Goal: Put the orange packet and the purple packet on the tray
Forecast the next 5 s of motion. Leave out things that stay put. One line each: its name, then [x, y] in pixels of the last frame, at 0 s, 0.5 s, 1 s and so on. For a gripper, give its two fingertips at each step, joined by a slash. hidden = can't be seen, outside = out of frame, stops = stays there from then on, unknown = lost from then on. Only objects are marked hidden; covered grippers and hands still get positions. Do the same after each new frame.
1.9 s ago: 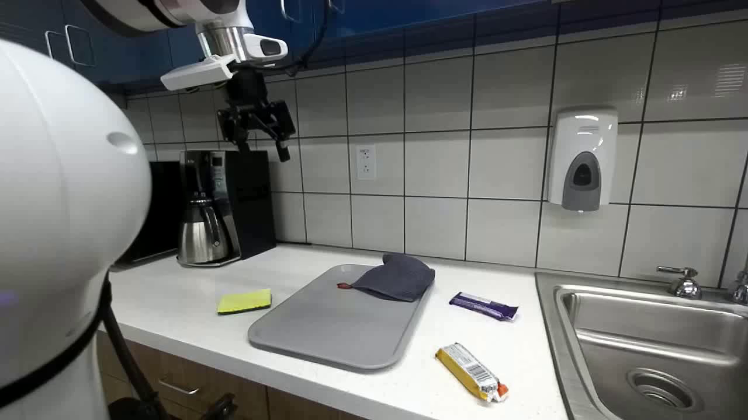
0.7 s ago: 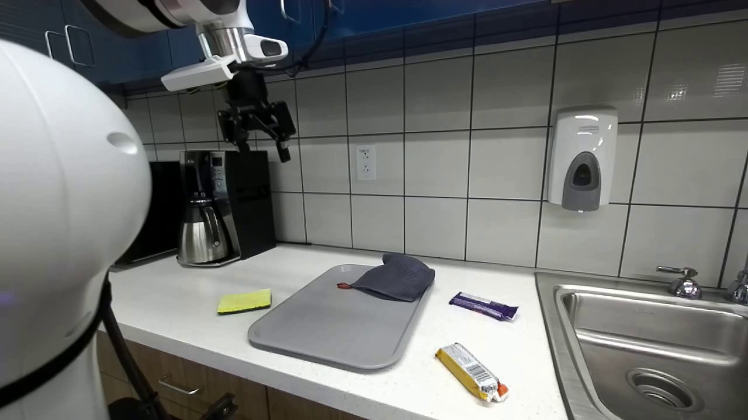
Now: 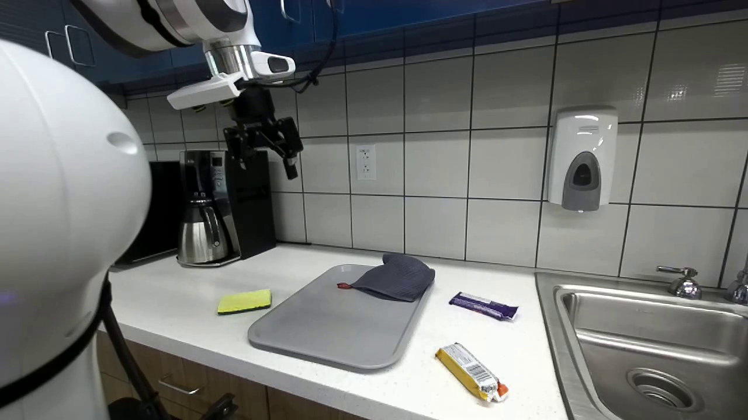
gripper: [293, 177]/[257, 180] [304, 194]/[266, 198] [319, 204]/[279, 208] [342, 217]/[300, 221] [355, 223]/[311, 226] [355, 223]/[311, 226] [372, 224]/[325, 228] [420, 235]/[368, 240] [450, 265]/[395, 270] [462, 305]/[404, 309] [478, 331]/[420, 341]

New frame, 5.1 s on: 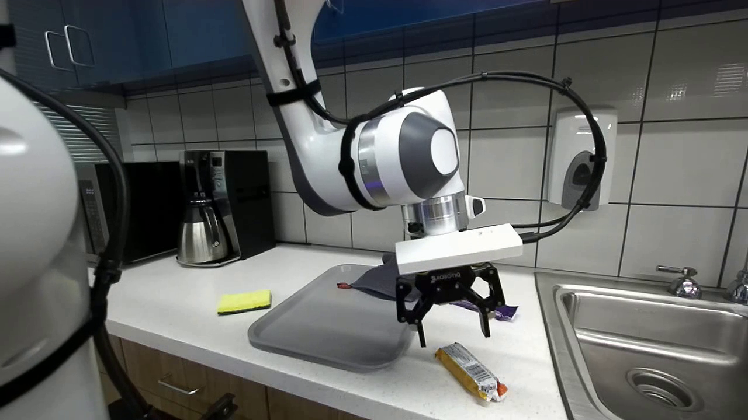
gripper: [482, 334]/[425, 345] [498, 348]/[443, 362] [509, 357]/[456, 374] [509, 359]/[456, 375] [503, 360]/[451, 376] [491, 360]/[441, 378] [487, 365]/[439, 384] [485, 367]/[438, 384] [489, 365]/[442, 382] [493, 362]/[446, 380] [488, 367]/[451, 381]

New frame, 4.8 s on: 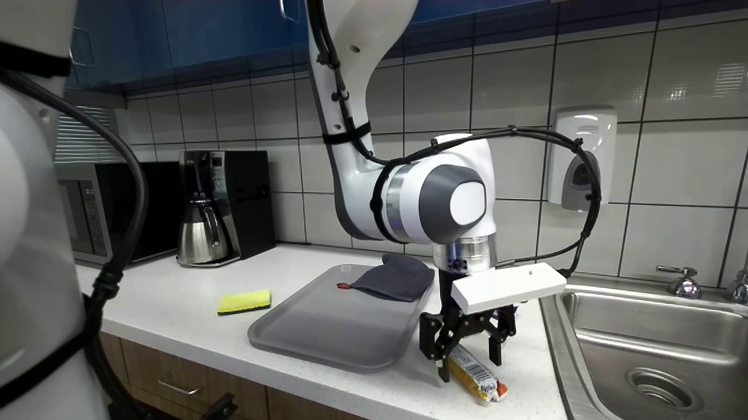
orange snack packet: [471, 372] [474, 372] [472, 366] [459, 355] [446, 343] [430, 335] [404, 333] [380, 325] [367, 321] [363, 326] [362, 334]
gripper: [492, 363]/[446, 380] [480, 372]/[458, 380] [480, 365]/[459, 373] [478, 350]/[458, 359] [458, 341]/[437, 349] [440, 335]/[417, 341] [416, 336]/[393, 340] [390, 328]/[368, 331] [377, 324]/[356, 328] [374, 330]/[353, 333] [378, 330]/[347, 336]

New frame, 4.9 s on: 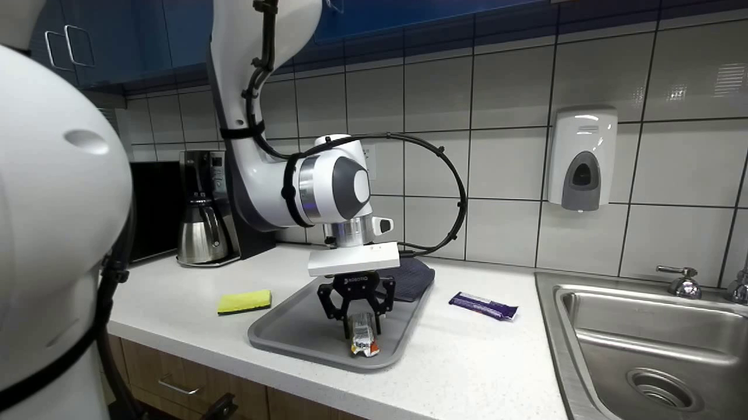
gripper: [376, 331]/[349, 336] [388, 320]/[343, 328] [412, 309]/[365, 317] [440, 303]/[392, 309] [461, 296]/[413, 301] [484, 299]/[437, 302] [491, 304]/[445, 303] [496, 305]/[452, 301] [493, 303]/[452, 294] [496, 305]/[460, 292] [493, 310]/[460, 294]

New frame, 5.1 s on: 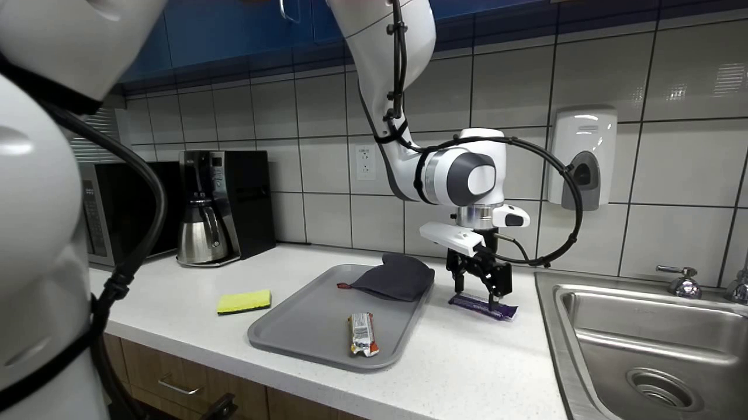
gripper: [493, 310]/[460, 294] [493, 311]/[460, 294] [493, 311]/[460, 294] [490, 313]/[463, 294] [488, 309]/[470, 289] [487, 312]/[478, 291] [480, 310]/[477, 291] [477, 314]/[477, 295] [477, 313]/[478, 299] [478, 310]/[478, 304] [482, 305]/[482, 299]

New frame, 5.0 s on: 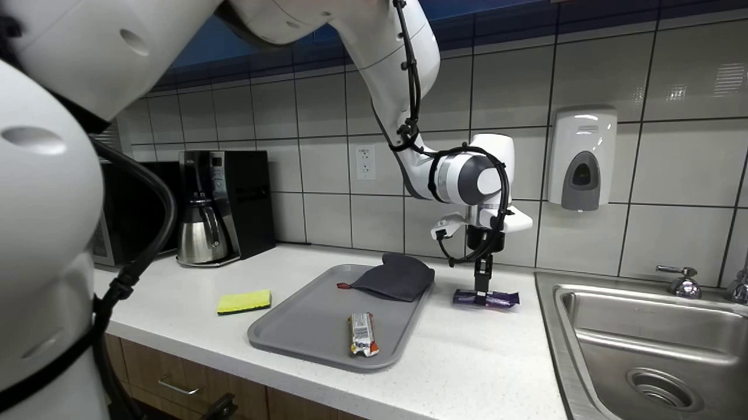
purple snack packet: [486, 299] [484, 290] [469, 286] [443, 286] [419, 291] [394, 296] [379, 300] [379, 304] stops
gripper: [482, 305]/[482, 299] [481, 298]/[480, 292] [466, 293]/[465, 288] [440, 293]/[439, 287] [414, 298]/[413, 293] [388, 304]/[388, 299] [373, 306]/[374, 301] [375, 309]/[377, 303] [376, 309]/[380, 294] [387, 301]/[386, 286] [408, 289]/[395, 272]

